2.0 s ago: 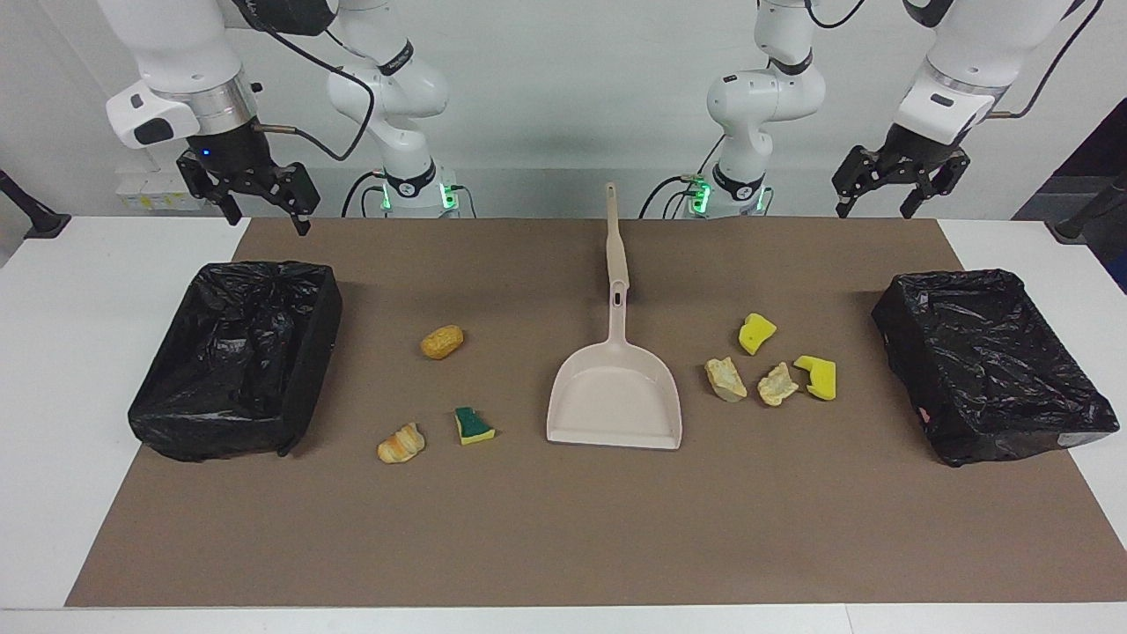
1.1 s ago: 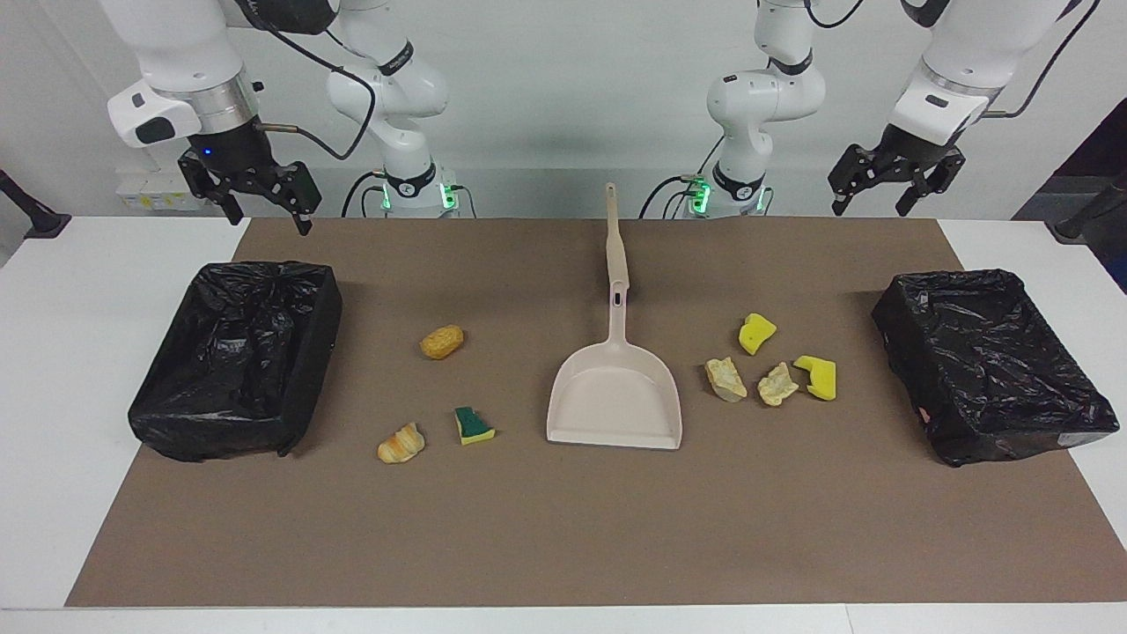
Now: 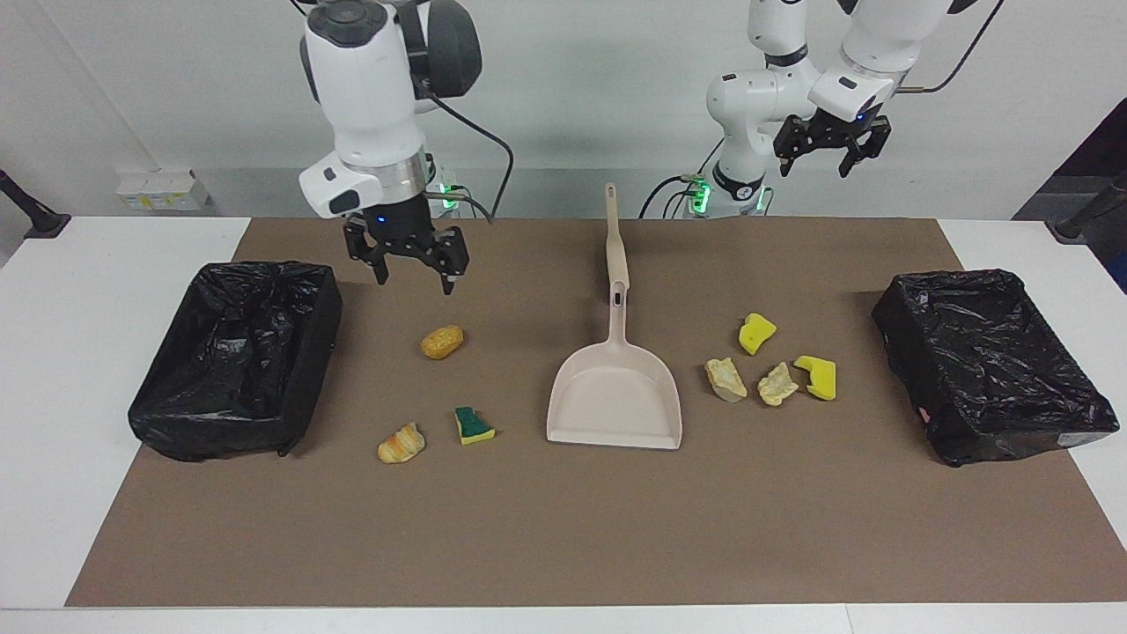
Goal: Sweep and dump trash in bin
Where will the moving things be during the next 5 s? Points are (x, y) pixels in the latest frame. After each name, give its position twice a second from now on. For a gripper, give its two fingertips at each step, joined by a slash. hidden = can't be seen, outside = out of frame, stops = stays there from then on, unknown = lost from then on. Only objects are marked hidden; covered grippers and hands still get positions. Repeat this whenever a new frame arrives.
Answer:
beige dustpan: (615, 389) (615, 389) (615, 389) (615, 389) (615, 389) (610, 389) (608, 389) (621, 394) (618, 398) (605, 399) (588, 384)
robot's left gripper: (785, 171)/(838, 171) (784, 170)/(838, 170) (783, 170)/(836, 170) (782, 170)/(835, 170) (782, 170)/(835, 170) (781, 170)/(834, 170) (750, 169)/(802, 173) (736, 172)/(787, 177) (669, 184)/(716, 191) (612, 191)/(654, 197) (586, 212)/(626, 217)
robot's right gripper: (439, 295)/(498, 304) (531, 310)/(585, 319) (588, 320)/(637, 328) (594, 329)/(640, 335) (605, 330)/(624, 332) (605, 331)/(622, 334) (605, 336)/(621, 338) (593, 341)/(609, 338) (562, 358)/(574, 348) (536, 375)/(541, 361) (533, 376)/(535, 361)

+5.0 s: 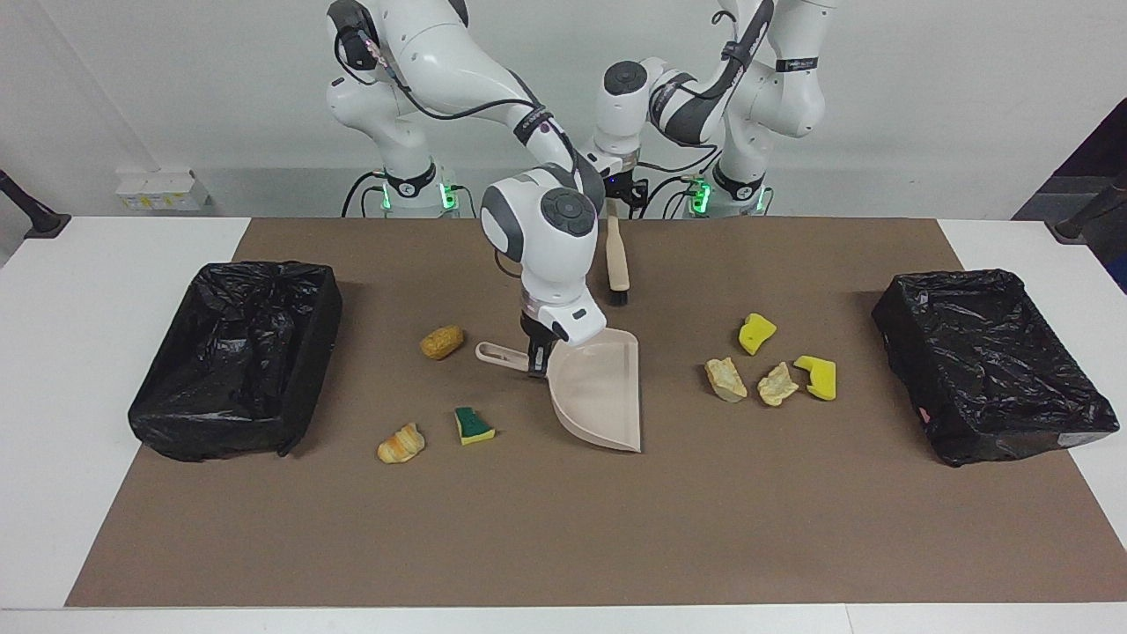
beige hand brush with black bristles: (616, 252) (616, 252) (615, 252) (638, 246) (787, 274) (858, 304) (854, 346) (778, 352) (702, 349) (692, 344) (757, 317)
notched yellow sponge piece: (817, 375) (817, 375) (817, 375) (817, 375) (817, 375) (817, 375) (814, 375) (762, 368) (678, 362) (658, 372) (683, 394)
pale bread chunk: (726, 379) (726, 379) (726, 379) (726, 379) (726, 379) (726, 379) (725, 379) (720, 378) (636, 374) (619, 375) (622, 375)
pale bread chunk with golden crust: (777, 384) (777, 384) (777, 384) (777, 384) (777, 384) (777, 384) (775, 384) (744, 380) (664, 380) (644, 390) (650, 393)
robot's left gripper: (586, 212)/(626, 217) (593, 218)/(619, 221) (607, 216)/(618, 217) (661, 198)/(674, 198) (774, 224)/(787, 224) (837, 278)/(851, 277) (832, 302)/(845, 301) (758, 308)/(771, 308) (684, 300)/(696, 301) (665, 306)/(677, 306) (730, 269)/(741, 265)

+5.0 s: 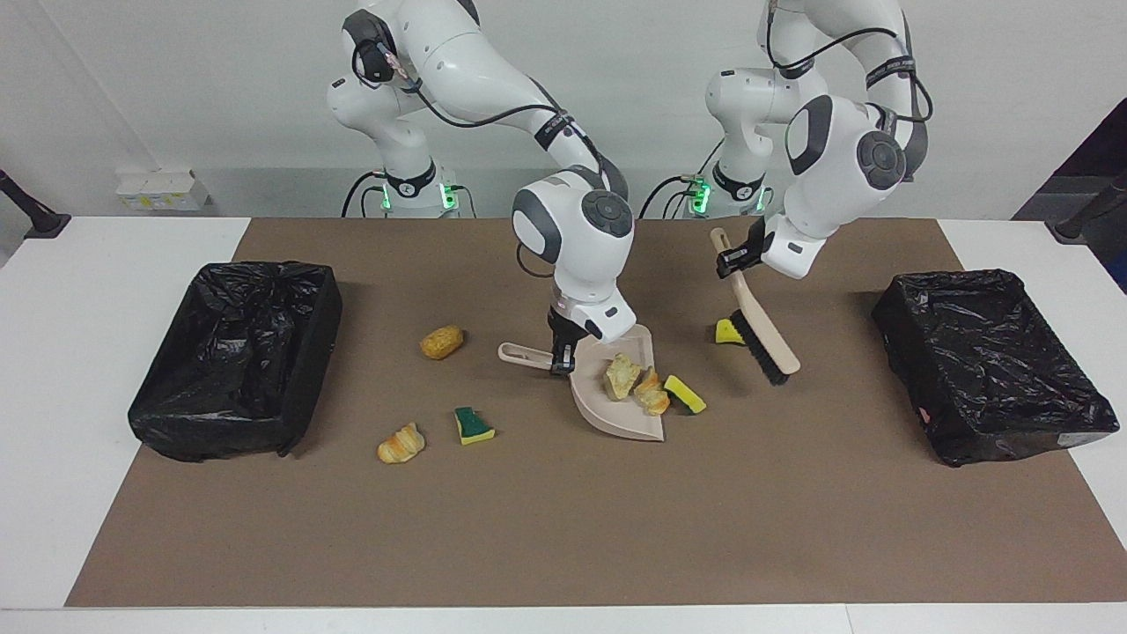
beige dustpan: (609, 380) (609, 380) (609, 380) (609, 380) (609, 380) (610, 385) (609, 393) (601, 397) (566, 388) (450, 352) (318, 330)
beige hand brush with black bristles: (757, 317) (775, 296) (730, 332) (695, 343) (664, 347) (645, 339) (660, 324) (685, 295) (690, 271) (643, 278) (647, 284)
yellow sponge piece: (736, 331) (736, 331) (702, 341) (662, 349) (632, 352) (611, 352) (610, 357) (608, 360) (574, 350) (465, 312) (336, 293)
notched yellow sponge piece: (683, 394) (683, 394) (683, 394) (679, 394) (651, 393) (632, 386) (633, 387) (633, 392) (600, 382) (488, 343) (354, 321)
pale bread chunk: (622, 375) (622, 375) (622, 375) (622, 375) (603, 381) (590, 383) (588, 390) (579, 394) (544, 388) (427, 354) (297, 334)
pale bread chunk with golden crust: (650, 393) (650, 393) (650, 393) (650, 393) (630, 396) (617, 394) (616, 397) (610, 402) (577, 395) (462, 359) (330, 338)
robot's left gripper: (730, 269)/(741, 265) (729, 261)/(739, 256) (694, 296)/(704, 293) (659, 303)/(670, 302) (642, 301)/(654, 302) (623, 293)/(635, 294) (643, 276)/(655, 278) (674, 242)/(688, 244) (677, 220)/(690, 219) (626, 235)/(638, 235) (629, 245)/(641, 245)
robot's right gripper: (555, 374)/(555, 360) (555, 374)/(555, 360) (555, 374)/(556, 360) (555, 374)/(556, 360) (555, 375)/(556, 361) (555, 375)/(555, 361) (552, 386)/(553, 372) (545, 390)/(547, 376) (508, 387)/(511, 372) (389, 350)/(394, 334) (233, 334)/(241, 318)

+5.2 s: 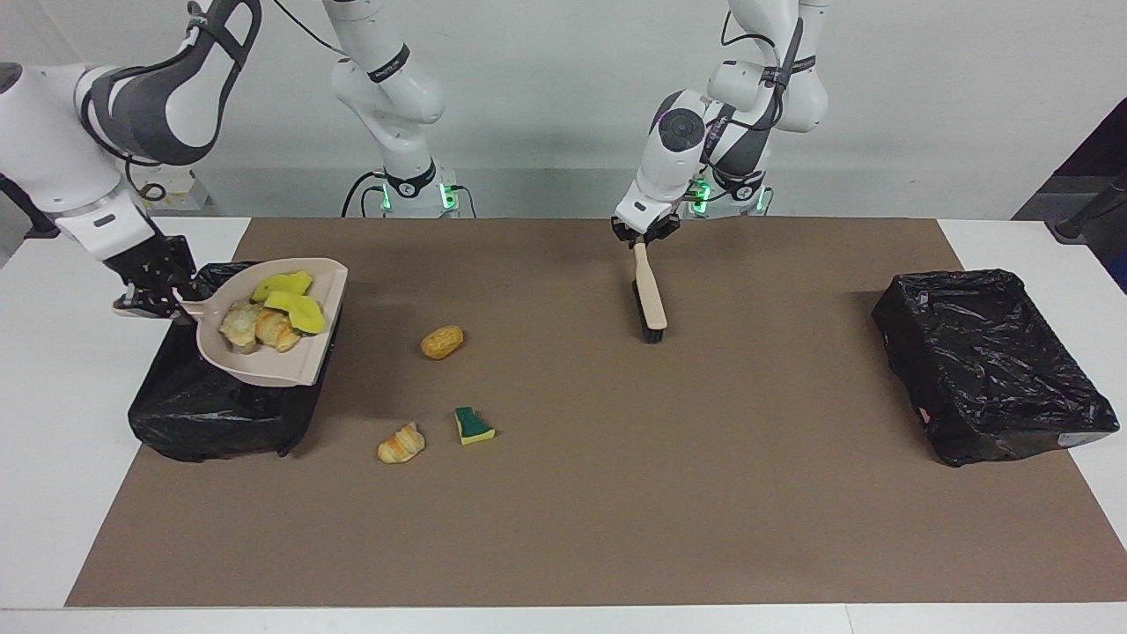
beige dustpan: (262, 321) (207, 307) (194, 312) (186, 308) (176, 303) (175, 299) (233, 323) (370, 391) (501, 436) (591, 447) (636, 444)
yellow sponge piece: (282, 285) (226, 271) (218, 280) (251, 288) (269, 294) (265, 301) stops
notched yellow sponge piece: (298, 312) (246, 301) (239, 317) (270, 328) (289, 335) (289, 336) (289, 336) hidden (289, 336) stops
pale bread chunk: (241, 326) (184, 307) (178, 306) (218, 316) (244, 326) (239, 334) (223, 341) stops
pale bread chunk with golden crust: (275, 329) (219, 315) (211, 324) (244, 334) (262, 342) (252, 345) (240, 343) stops
robot's left gripper: (629, 248)/(641, 247) (620, 250)/(648, 249) (619, 249)/(661, 246) (680, 229)/(728, 228) (773, 216)/(827, 217) (837, 224)/(896, 224) (843, 232)/(903, 232) stops
robot's right gripper: (185, 322)/(194, 307) (123, 297)/(132, 283) (116, 288)/(126, 274) (119, 284)/(128, 269) (103, 261)/(110, 244) (96, 254)/(106, 238) (197, 287)/(212, 275) (334, 328)/(355, 321) (468, 367)/(489, 365) (572, 384)/(591, 383) (618, 386)/(635, 386)

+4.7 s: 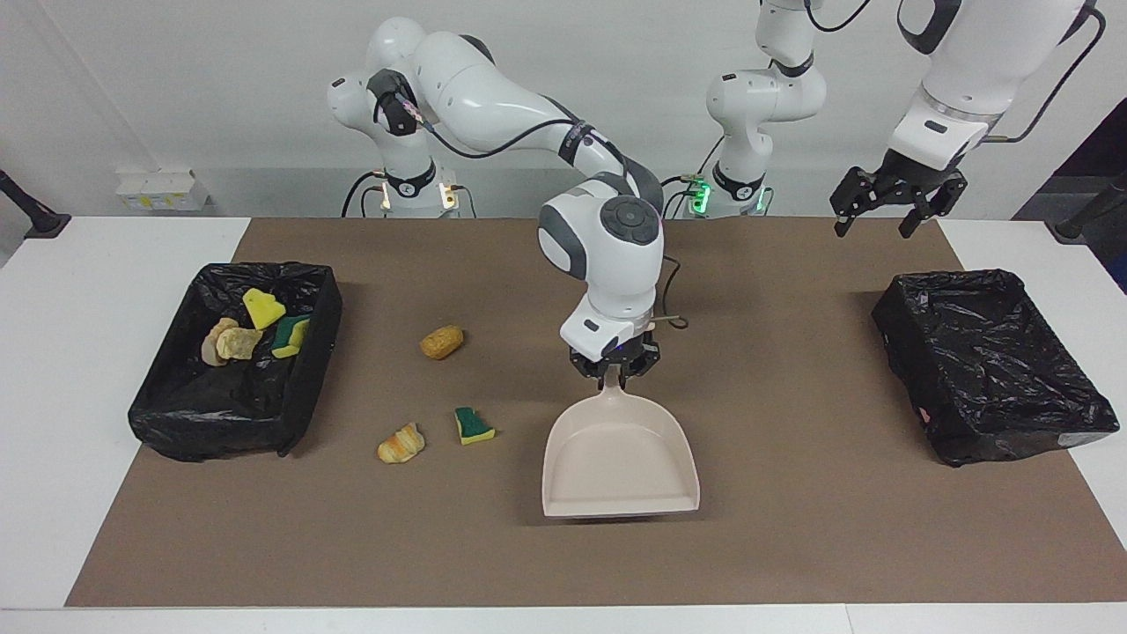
beige dustpan: (620, 449) (648, 440) stops
beige hand brush with black bristles: hidden hidden hidden hidden (639, 285) (639, 285) (639, 285) (639, 285) (636, 285) (579, 282) (503, 285)
robot's left gripper: (843, 232)/(903, 232) (843, 232)/(903, 232) (842, 232)/(902, 232) (842, 232)/(902, 232) (842, 232)/(902, 232) (850, 232)/(910, 232) (851, 233)/(911, 233) (851, 233)/(911, 233) (851, 233)/(911, 233) (850, 233)/(911, 233) (776, 248)/(835, 249)
robot's right gripper: (600, 386)/(618, 386) (625, 382)/(642, 380) (631, 378)/(648, 377) (636, 364)/(669, 363) (649, 292)/(689, 294) (620, 246)/(655, 246) (607, 244)/(638, 244) (620, 245)/(638, 244) (624, 246)/(636, 245) (578, 231)/(590, 233) (504, 233)/(515, 238)

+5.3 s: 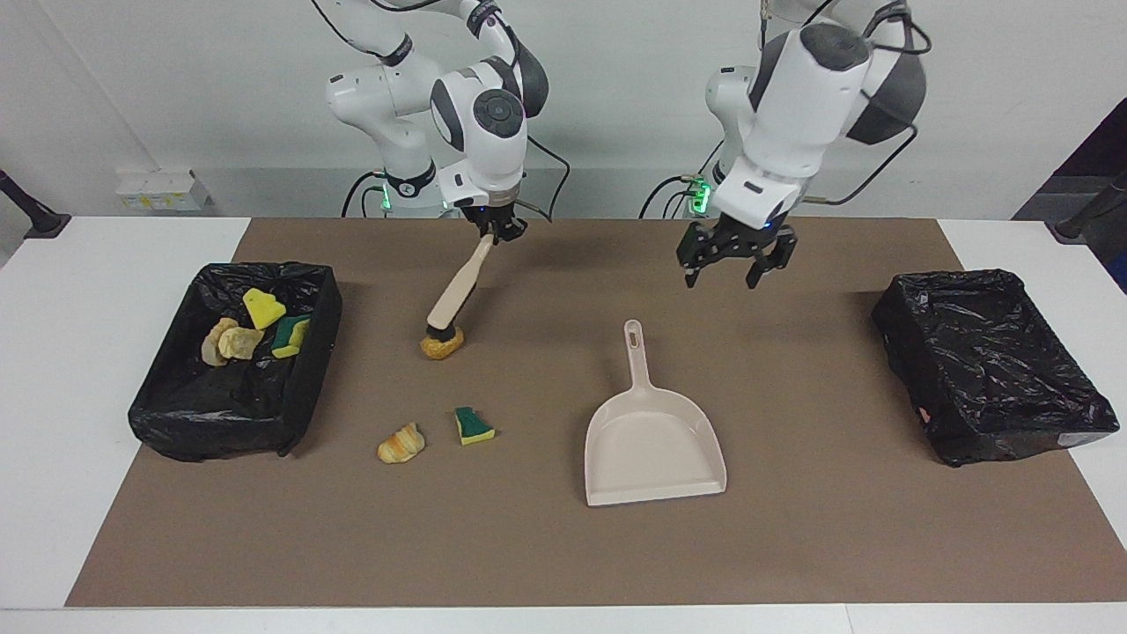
beige dustpan: (653, 439) (653, 439) (653, 439) (652, 439) (654, 430) (678, 396) (701, 367) (660, 365) (651, 367) (639, 368) (636, 370)
beige hand brush with black bristles: (460, 287) (450, 290) (440, 318) (442, 358) (430, 381) (378, 413) (375, 425) (371, 428) (362, 435) (403, 431) (467, 416)
small brown potato: (442, 342) (442, 342) (446, 356) (457, 379) (464, 384) (460, 382) (460, 382) (460, 382) (460, 382) (462, 381) (479, 372)
golden croissant piece: (402, 444) (402, 444) (402, 444) (402, 444) (402, 444) (402, 443) (402, 442) (402, 442) (405, 443) (430, 433) (482, 412)
green and yellow sponge piece: (474, 424) (474, 424) (474, 424) (474, 424) (474, 424) (474, 424) (474, 424) (474, 424) (474, 424) (480, 422) (514, 410)
robot's left gripper: (684, 290)/(739, 290) (630, 356)/(679, 355) (608, 351)/(655, 352) (627, 356)/(648, 356) (651, 347)/(668, 349) (713, 306)/(730, 313) (788, 306)/(799, 319) (739, 322)/(746, 336) (719, 324)/(726, 337) (712, 327)/(720, 339) (710, 327)/(718, 340)
robot's right gripper: (483, 236)/(494, 242) (473, 235)/(484, 241) (465, 265)/(475, 270) (478, 310)/(489, 316) (432, 328)/(446, 331) (359, 353)/(374, 350) (352, 366)/(367, 362) (344, 368)/(358, 366) (339, 376)/(354, 374) (393, 370)/(407, 368) (474, 349)/(487, 348)

